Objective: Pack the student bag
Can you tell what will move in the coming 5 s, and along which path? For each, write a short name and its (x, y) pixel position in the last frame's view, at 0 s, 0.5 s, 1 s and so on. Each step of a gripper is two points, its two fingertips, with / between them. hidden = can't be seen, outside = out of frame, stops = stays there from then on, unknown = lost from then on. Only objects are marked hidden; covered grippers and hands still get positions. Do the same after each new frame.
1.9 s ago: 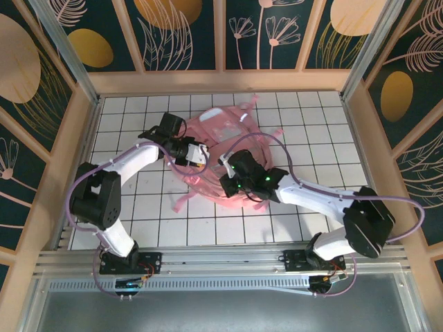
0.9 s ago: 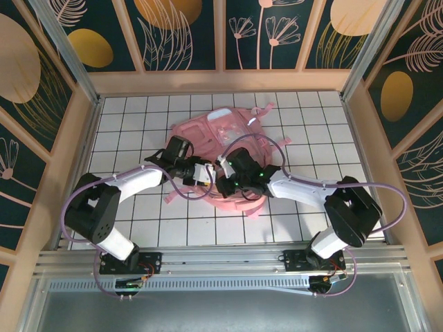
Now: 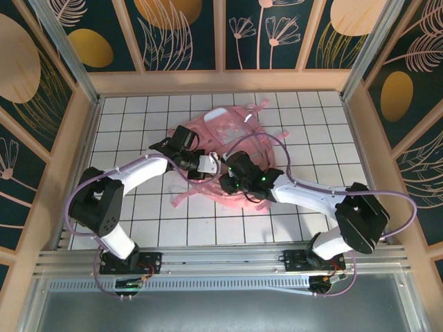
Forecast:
robot's left gripper: (216, 172)/(216, 172) (219, 171)/(219, 171) (215, 174)/(215, 174) (206, 170)/(205, 171) (201, 164)/(199, 175) (208, 173)/(208, 183) (208, 175)/(208, 176) (200, 172)/(200, 173) (198, 158)/(199, 175) (209, 166)/(211, 183) (213, 175)/(213, 175)
robot's right gripper: (223, 181)/(228, 179) (230, 176)/(230, 176) (241, 177)/(241, 177) (236, 181)/(237, 181) (217, 185)/(217, 185) (216, 186)/(216, 186) (221, 183)/(221, 183) (236, 183)/(236, 183) (224, 184)/(224, 184) (218, 183)/(218, 182) (223, 184)/(223, 184)

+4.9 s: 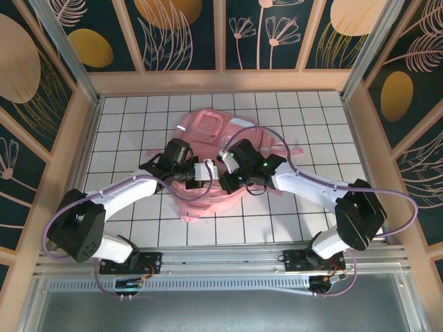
pink backpack: (218, 158) (213, 160) (216, 162) (226, 164) (227, 163) (229, 158) stops
robot's left gripper: (213, 175)/(213, 175) (204, 175)/(204, 175) (192, 163)/(193, 168) (191, 159)/(193, 172) (204, 175)/(204, 178) (207, 171)/(207, 171) (200, 149)/(205, 165) (134, 141)/(163, 147) (124, 166)/(150, 165) (127, 148)/(152, 148) (124, 151)/(148, 150)
robot's right gripper: (221, 184)/(221, 184) (233, 179)/(233, 179) (223, 181)/(223, 181) (211, 187)/(212, 187) (213, 187)/(213, 186) (222, 178)/(222, 178) (234, 163)/(249, 159) (295, 137)/(323, 139) (296, 158)/(320, 160) (297, 149)/(320, 151) (297, 149)/(320, 151)

